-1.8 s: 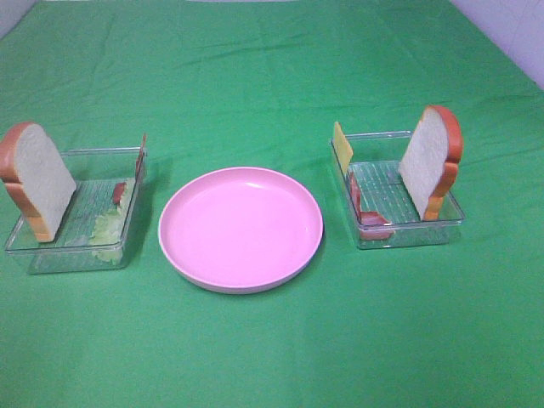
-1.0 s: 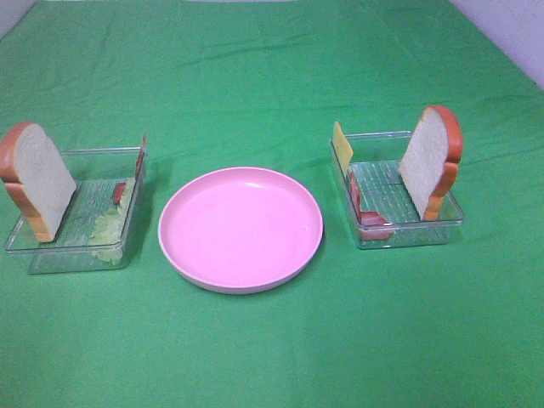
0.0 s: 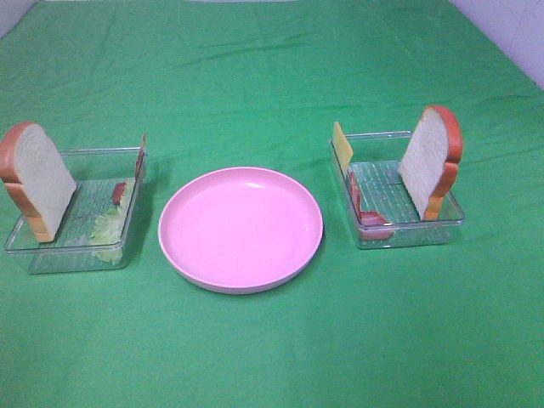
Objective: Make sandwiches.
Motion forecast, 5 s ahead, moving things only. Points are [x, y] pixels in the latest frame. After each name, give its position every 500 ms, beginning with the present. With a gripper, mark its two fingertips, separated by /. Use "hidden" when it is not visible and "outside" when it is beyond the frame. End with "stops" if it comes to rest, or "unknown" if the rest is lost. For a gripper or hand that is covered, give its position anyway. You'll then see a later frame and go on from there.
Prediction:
white bread slice: [37, 181] [37, 181] [37, 181] [37, 181] [37, 181] [37, 181] [31, 148] [25, 113] [37, 88] [123, 121] [209, 155]
left gripper: outside outside outside outside outside [0, 163]/[50, 162] [0, 126]/[33, 125] [0, 87]/[16, 84] [11, 59]/[17, 56] [96, 95]/[107, 91] [180, 131]/[197, 127]

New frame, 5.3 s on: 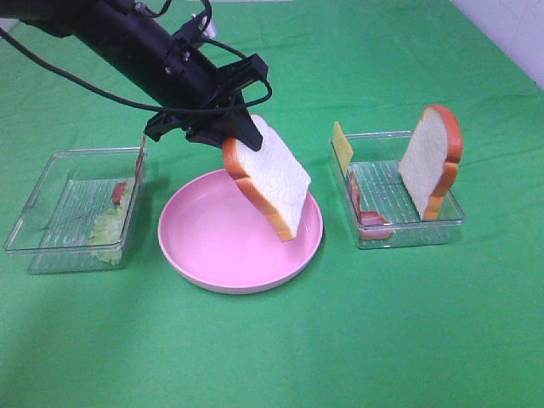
white bread slice: [267, 177] [265, 196] [267, 202] [255, 216] [241, 230] stops
green lettuce leaf: [112, 225] [112, 225] [112, 225] [112, 225] [112, 225] [112, 225] [112, 225] [112, 225] [112, 225] [111, 225] [154, 209]
left gripper: [236, 156]/[258, 150] [237, 175]/[257, 170] [240, 180]/[260, 176] [203, 173]/[239, 170] [160, 164]/[213, 163] [89, 157]/[153, 165] [72, 185]/[136, 198] [91, 201]/[138, 210] [111, 207]/[137, 211] [121, 206]/[129, 208] [156, 190]/[164, 193]

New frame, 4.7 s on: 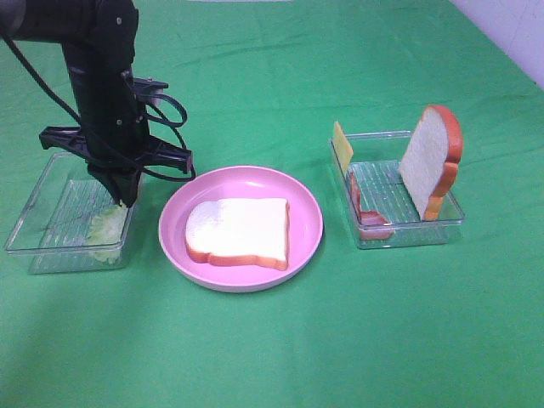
green lettuce leaf: [110, 224] [194, 196] [260, 186] [271, 199] [242, 217] [235, 223] [230, 229] stops
left gripper: [121, 204]/[129, 207] [187, 178]/[195, 180] [248, 173]/[255, 174] [256, 186]/[264, 187] [213, 193]/[224, 196] [180, 166]/[218, 182] [144, 140]/[204, 164] [95, 120]/[159, 132] [89, 146]/[151, 155] [110, 147]/[152, 152] [112, 149]/[152, 153]

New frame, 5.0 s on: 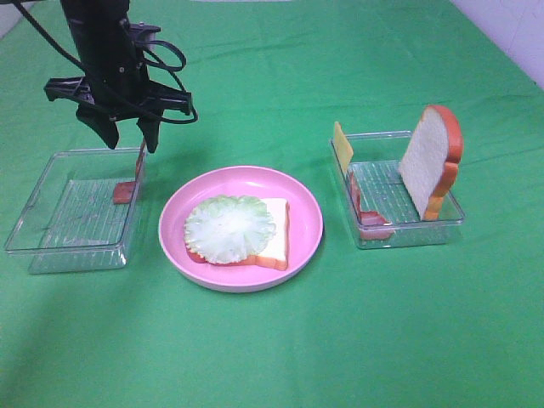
bacon strip: [133, 176] [133, 176] [130, 175] [136, 170] [215, 139] [224, 163] [232, 188] [239, 212] stops
left gripper: [112, 149]/[152, 153] [119, 157]/[147, 159] [128, 156]/[136, 156] [136, 148]/[143, 148] [194, 117]/[201, 116] [197, 138]/[207, 138] [200, 159]/[212, 160] [201, 178]/[218, 181] [175, 142]/[214, 151] [139, 66]/[191, 76] [33, 88]/[63, 98]

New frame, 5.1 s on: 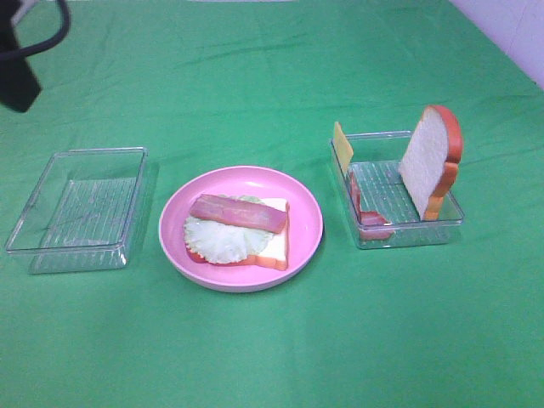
bacon strip: [366, 212] [366, 212] [366, 212] [366, 212] [366, 212] [366, 212] [366, 212] [366, 212] [367, 212] [370, 211] [372, 203]
right gripper: outside outside outside outside outside [507, 164]/[539, 183] [446, 171]/[483, 181] [385, 177]/[426, 180] [343, 184]/[383, 182] [353, 191]/[373, 190] [362, 188]/[368, 188]

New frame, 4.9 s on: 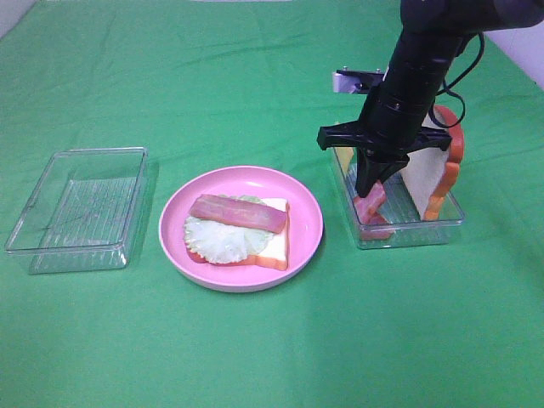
bacon strip: [371, 211] [365, 180] [318, 145] [251, 141] [189, 187] [196, 210] [207, 217] [218, 224] stops
right gripper: [360, 196]/[366, 196] [356, 164]/[361, 165] [308, 124]/[314, 129] [241, 117]/[247, 123] [180, 164]/[186, 169] [191, 185]/[201, 189] [212, 183]/[240, 186] [233, 181]/[278, 182] [279, 140]/[326, 136] [302, 122]/[346, 119] [310, 124]/[349, 123]

